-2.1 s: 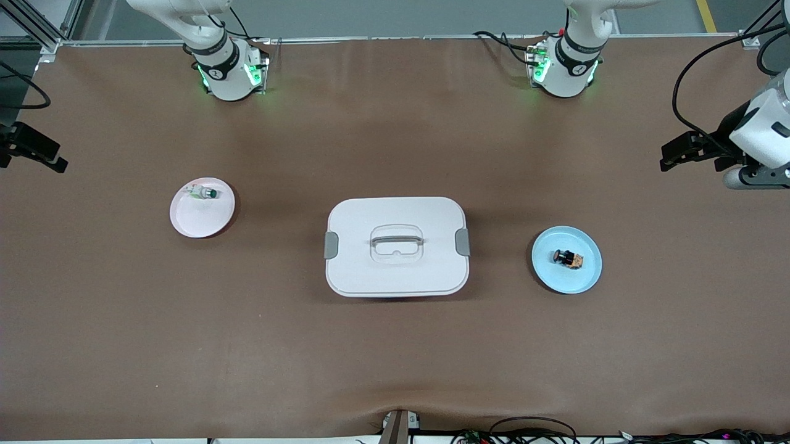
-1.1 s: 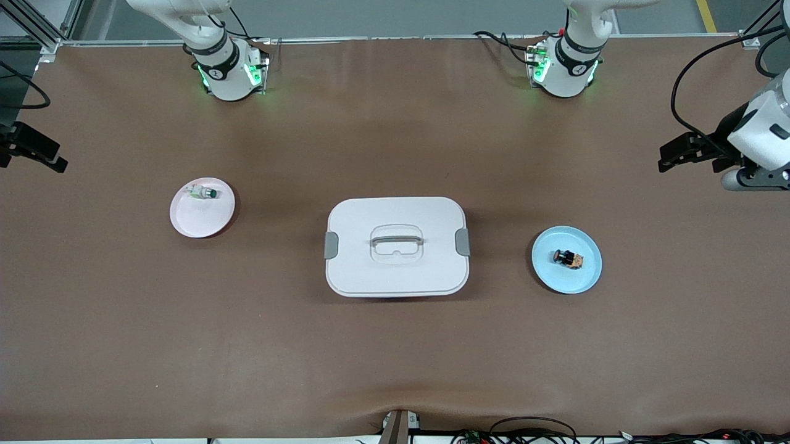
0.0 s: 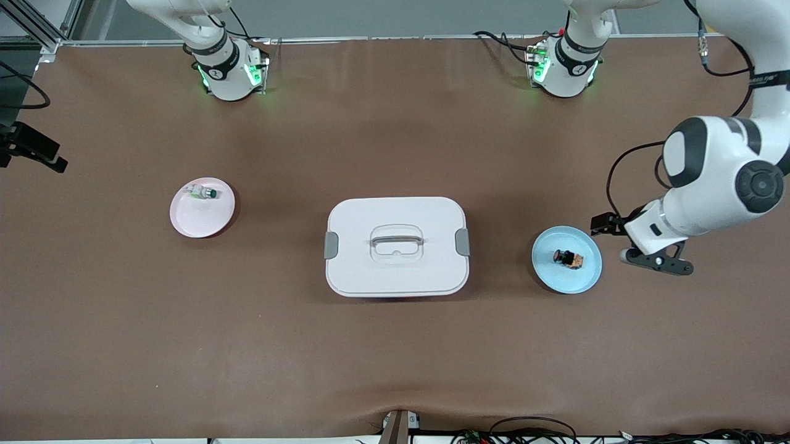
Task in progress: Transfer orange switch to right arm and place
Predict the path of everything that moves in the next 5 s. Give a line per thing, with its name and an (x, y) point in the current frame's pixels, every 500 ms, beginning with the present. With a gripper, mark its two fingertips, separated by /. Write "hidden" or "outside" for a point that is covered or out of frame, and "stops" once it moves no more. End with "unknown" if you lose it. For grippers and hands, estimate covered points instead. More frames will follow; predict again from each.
orange and black switch: (568, 259) (568, 259) (568, 259) (567, 259) (567, 258) (564, 258) (563, 258) (556, 251) (547, 234) (521, 211) (461, 187)
robot's left gripper: (594, 233)/(631, 242) (577, 247)/(611, 258) (560, 249)/(592, 262) (559, 246)/(589, 260) (553, 251)/(583, 263) (553, 256)/(578, 265) (555, 258)/(578, 265) (545, 254)/(570, 254) (540, 239)/(562, 226) (514, 229)/(526, 204) (457, 215)/(461, 184)
robot's right gripper: (9, 163)/(62, 168) (9, 163)/(62, 168) (9, 163)/(62, 168) (9, 163)/(62, 168) (11, 163)/(63, 168) (10, 163)/(63, 168) (10, 164)/(63, 168) (10, 163)/(63, 168) (19, 160)/(72, 164) (53, 161)/(100, 161) (114, 158)/(150, 156)

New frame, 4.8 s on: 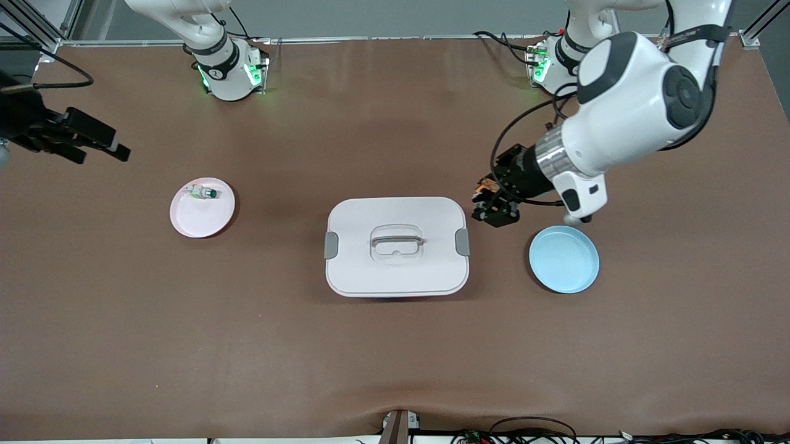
orange and black switch: (484, 191) (421, 175) (371, 151) (345, 145) (341, 144) (341, 144) (341, 144) (341, 145) (341, 147) (335, 157) (313, 172)
robot's left gripper: (476, 217)/(482, 187) (414, 205)/(413, 173) (367, 179)/(368, 146) (335, 173)/(338, 142) (336, 173)/(338, 143) (336, 173)/(338, 143) (336, 173)/(338, 143) (336, 174)/(338, 143) (335, 175)/(338, 144) (339, 180)/(342, 140) (344, 186)/(354, 150)
robot's right gripper: (85, 159)/(126, 157) (183, 159)/(214, 155) (259, 160)/(288, 150) (296, 152)/(329, 137) (309, 158)/(342, 144) (321, 154)/(355, 138) (324, 154)/(358, 138) (330, 163)/(359, 151) (345, 160)/(358, 154) (344, 161)/(356, 156) (315, 170)/(328, 160)

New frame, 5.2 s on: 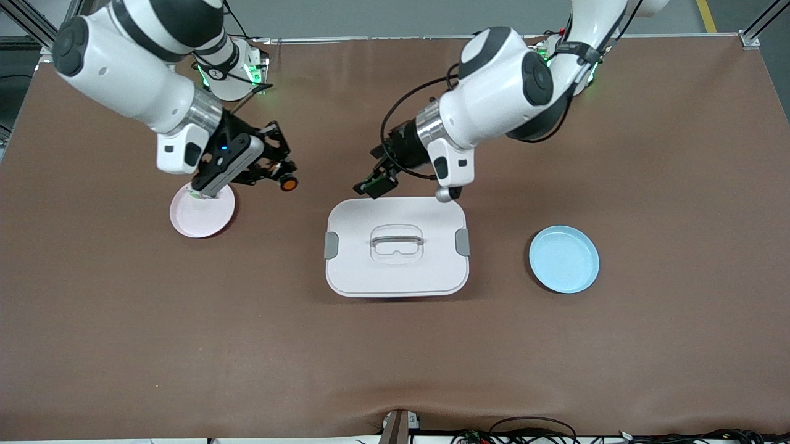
orange and black switch: (284, 179) (211, 179) (169, 182) (175, 190) (180, 198) (183, 205) (191, 209) (202, 213) stops
robot's left gripper: (358, 190)/(374, 157) (441, 204)/(462, 174) (560, 214)/(578, 178) (643, 216)/(660, 184) (702, 211)/(722, 183) (716, 202)/(744, 176) (716, 199)/(747, 176) (691, 199)/(726, 179) (677, 191)/(723, 186) (673, 193)/(723, 191) (670, 193)/(722, 192)
robot's right gripper: (281, 179)/(293, 168) (205, 182)/(215, 168) (160, 192)/(166, 177) (164, 200)/(169, 187) (174, 207)/(178, 195) (175, 215)/(179, 203) (185, 217)/(188, 206) (195, 221)/(198, 210) (199, 221)/(203, 210) (196, 228)/(204, 200) (185, 226)/(194, 194)

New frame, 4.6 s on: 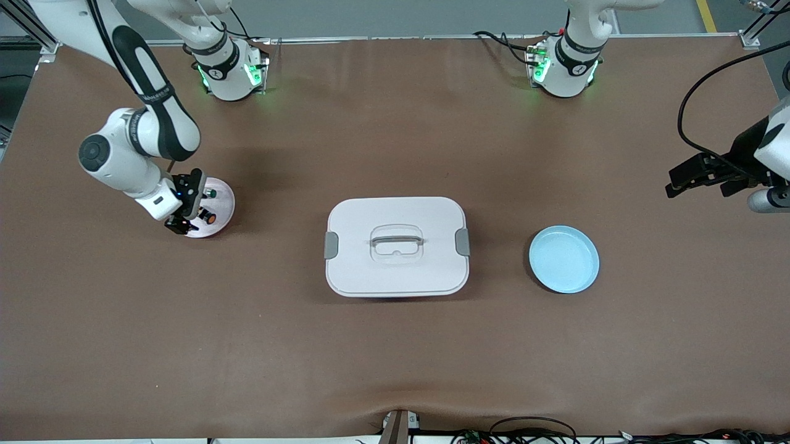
robot's right gripper: (194, 228)/(202, 198) (184, 225)/(195, 193) (157, 218)/(175, 185) (133, 205)/(168, 181) (100, 186)/(146, 180) (23, 170)/(78, 169) (18, 159)/(74, 159) (26, 151)/(77, 154) (17, 152)/(66, 154) (8, 154)/(62, 152) (6, 149)/(67, 147)

